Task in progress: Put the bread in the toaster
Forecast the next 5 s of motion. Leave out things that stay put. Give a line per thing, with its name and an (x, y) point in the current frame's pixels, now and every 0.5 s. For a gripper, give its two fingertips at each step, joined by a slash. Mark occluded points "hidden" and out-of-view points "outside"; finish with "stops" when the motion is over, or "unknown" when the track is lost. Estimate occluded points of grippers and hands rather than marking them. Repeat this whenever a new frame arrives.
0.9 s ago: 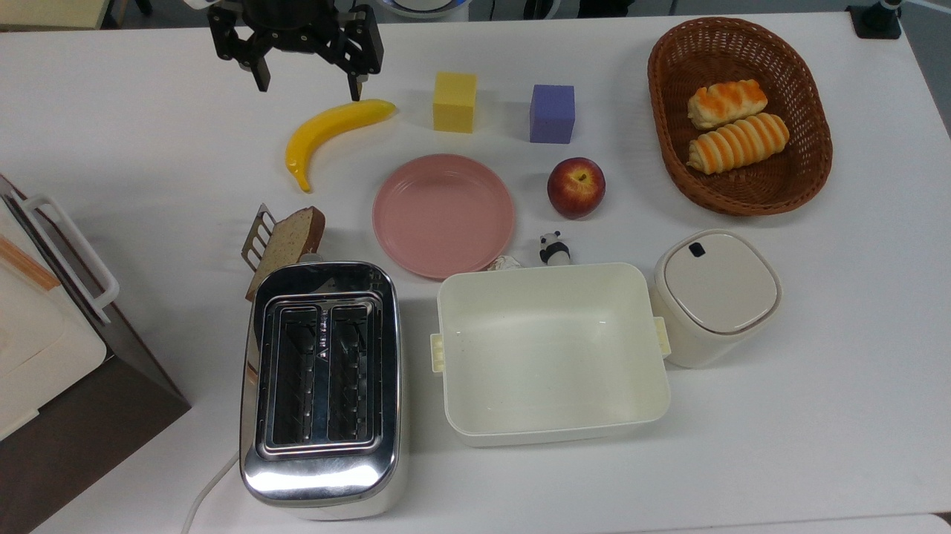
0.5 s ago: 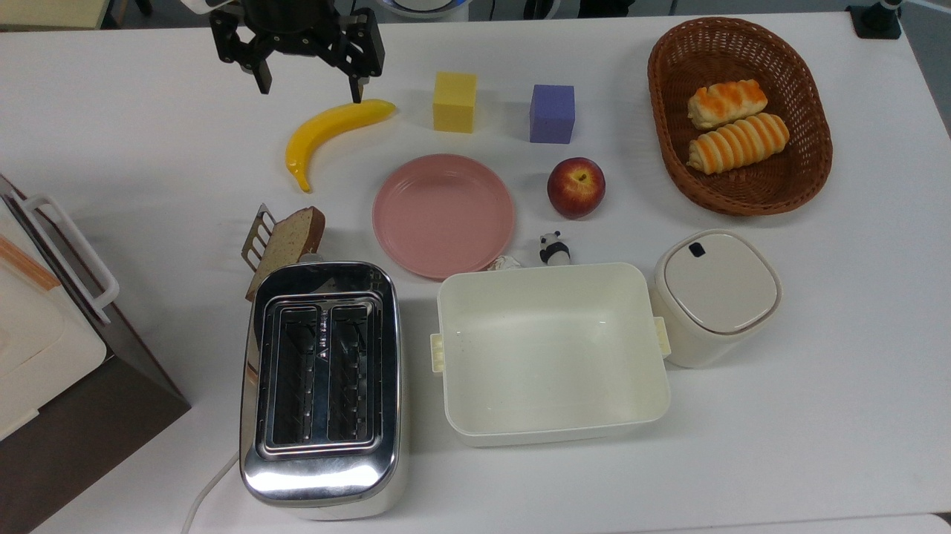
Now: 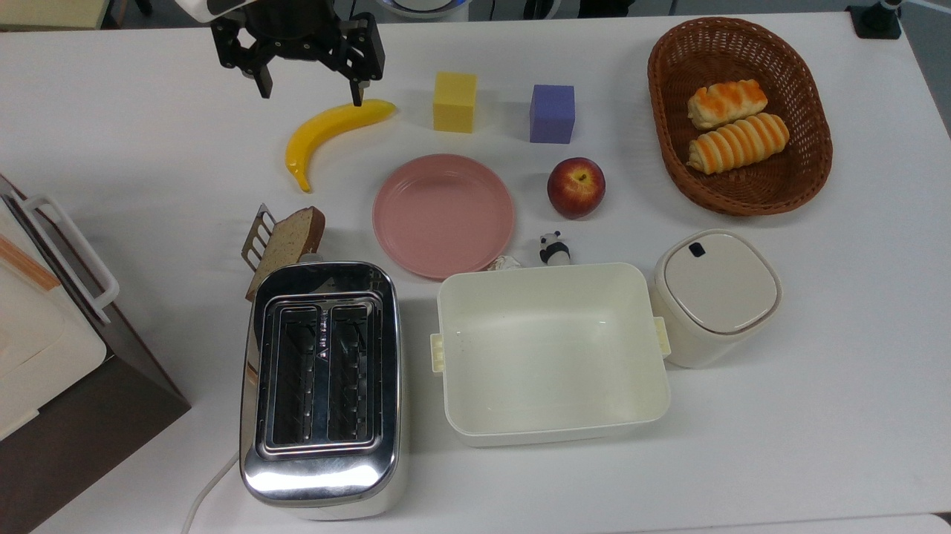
slice of bread: (285, 255) (285, 255) (285, 255) (285, 255) (282, 257) (265, 252) (246, 238) (220, 190) (248, 237) (303, 300) (347, 346)
gripper: (272, 91)/(357, 98) (244, 103)/(328, 104) (234, 166)/(312, 163) (259, 213)/(333, 209) (291, 238)/(342, 235) (264, 229)/(277, 229) (243, 205)/(253, 205) (213, 146)/(225, 147) (231, 179)/(244, 178) (299, 255)/(313, 254) (356, 306)/(369, 305)

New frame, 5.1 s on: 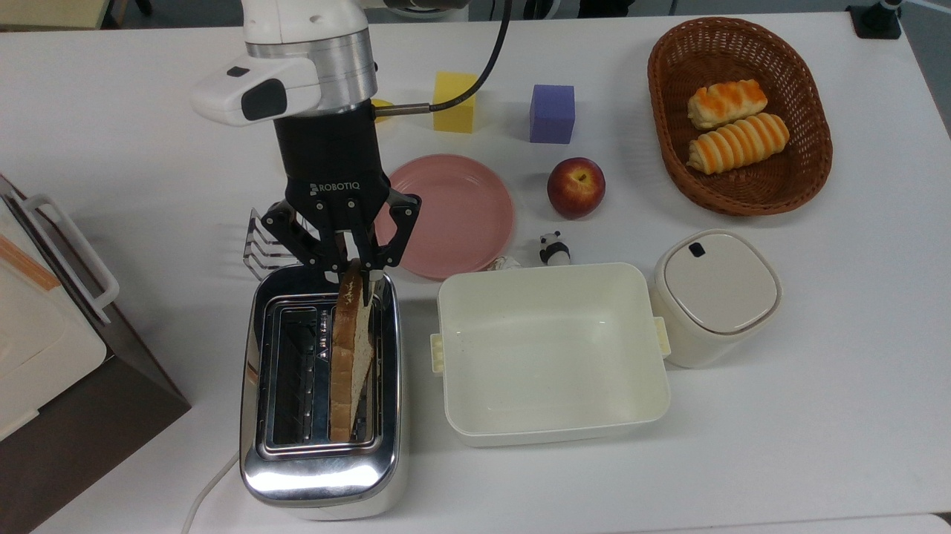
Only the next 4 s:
slice of bread: (351, 352) (333, 340) (329, 330) (339, 325) (328, 328) (336, 331) (345, 336) (343, 379) (343, 381)
gripper: (356, 307)/(369, 306) (339, 297)/(352, 296) (335, 282)/(348, 282) (340, 278)/(353, 278) (325, 280)/(338, 280) (334, 287)/(346, 286) (334, 291)/(364, 289) (300, 281)/(394, 274) (323, 220)/(410, 212)

